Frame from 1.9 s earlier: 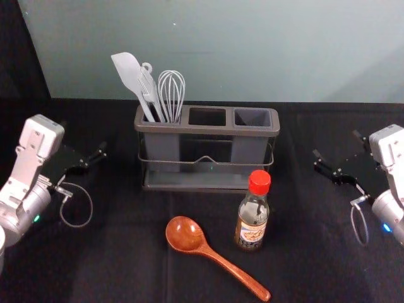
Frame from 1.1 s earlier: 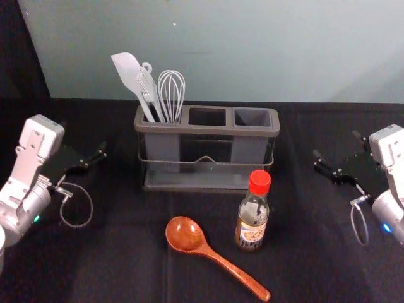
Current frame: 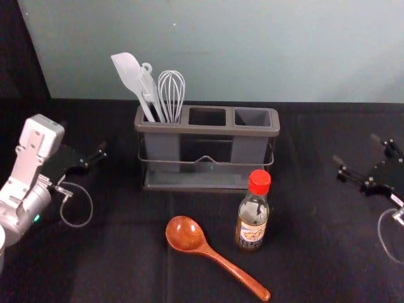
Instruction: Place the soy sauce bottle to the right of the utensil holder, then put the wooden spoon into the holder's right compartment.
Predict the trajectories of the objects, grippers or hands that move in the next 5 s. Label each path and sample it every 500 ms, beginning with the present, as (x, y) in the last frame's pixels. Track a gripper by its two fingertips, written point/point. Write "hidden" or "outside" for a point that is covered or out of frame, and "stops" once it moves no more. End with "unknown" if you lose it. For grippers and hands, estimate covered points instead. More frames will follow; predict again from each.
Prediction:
soy sauce bottle with red cap: (253, 212) (253, 212) (253, 212) (253, 212) (253, 212) (253, 212) (253, 212) (253, 212) (265, 208) (285, 202) (330, 184)
robot's right gripper: (334, 163)/(369, 141) (329, 190)/(358, 163) (313, 214)/(336, 177) (290, 221)/(308, 183) (268, 214)/(287, 176) (251, 202)/(270, 166) (243, 198)/(262, 163) (245, 193)/(259, 167) (250, 186)/(257, 172) (272, 180)/(280, 166) (329, 159)/(339, 147)

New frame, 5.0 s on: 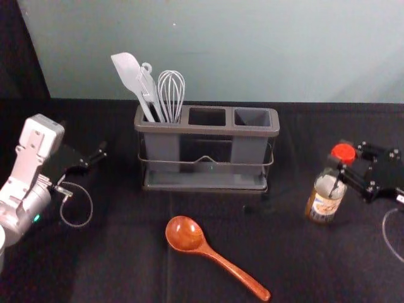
soy sauce bottle with red cap: (330, 184) (321, 162) (307, 149) (302, 149) (299, 150) stops
robot's right gripper: (329, 159)/(339, 147) (319, 136)/(329, 125) (305, 124)/(316, 114) (299, 123)/(309, 114) (297, 124)/(307, 116) (298, 124)/(309, 116) (294, 128)/(312, 115) (290, 132)/(317, 111) (297, 128)/(325, 105) (290, 147)/(317, 116) (224, 228)/(242, 187)

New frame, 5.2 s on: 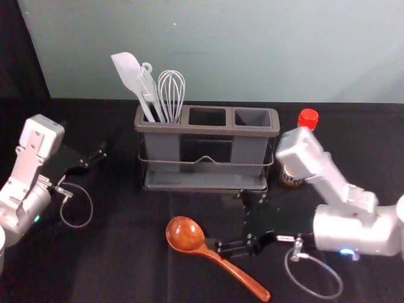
wooden spoon: (211, 253) (211, 253) (211, 253) (211, 253) (211, 252) (211, 252) (211, 253) (211, 253) (212, 241) (215, 220) (227, 173)
robot's right gripper: (208, 246)/(224, 205) (192, 258)/(208, 219) (177, 259)/(192, 221) (176, 252)/(192, 215) (174, 254)/(191, 218) (173, 256)/(190, 220) (173, 256)/(190, 220) (174, 253)/(188, 222) (174, 248)/(188, 218) (176, 223)/(191, 189) (191, 168)/(211, 132)

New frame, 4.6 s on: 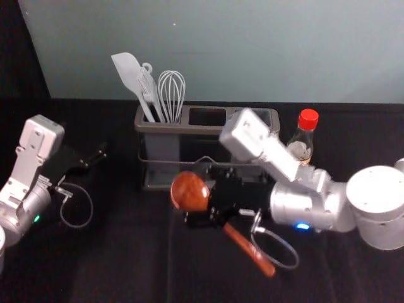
wooden spoon: (215, 216) (229, 163) (243, 110) (245, 84) (243, 66) (241, 48) (236, 60) (235, 73) (239, 87) (243, 100) (243, 104)
robot's right gripper: (177, 215)/(193, 180) (196, 155)/(217, 118) (213, 98)/(240, 62) (222, 50)/(252, 15) (218, 34)/outside (212, 37)/(237, 3) (208, 45)/(232, 13) (207, 57)/(230, 26) (213, 73)/(235, 42) (219, 87)/(241, 57) (219, 90)/(241, 60)

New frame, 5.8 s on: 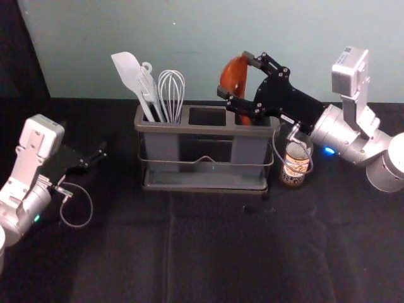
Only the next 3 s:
robot's right gripper: (219, 90)/(242, 59) (218, 93)/(244, 57) (219, 95)/(246, 58) (240, 99)/(271, 64) (295, 131)/(333, 108) (315, 161)/(356, 148) (310, 172)/(349, 160)

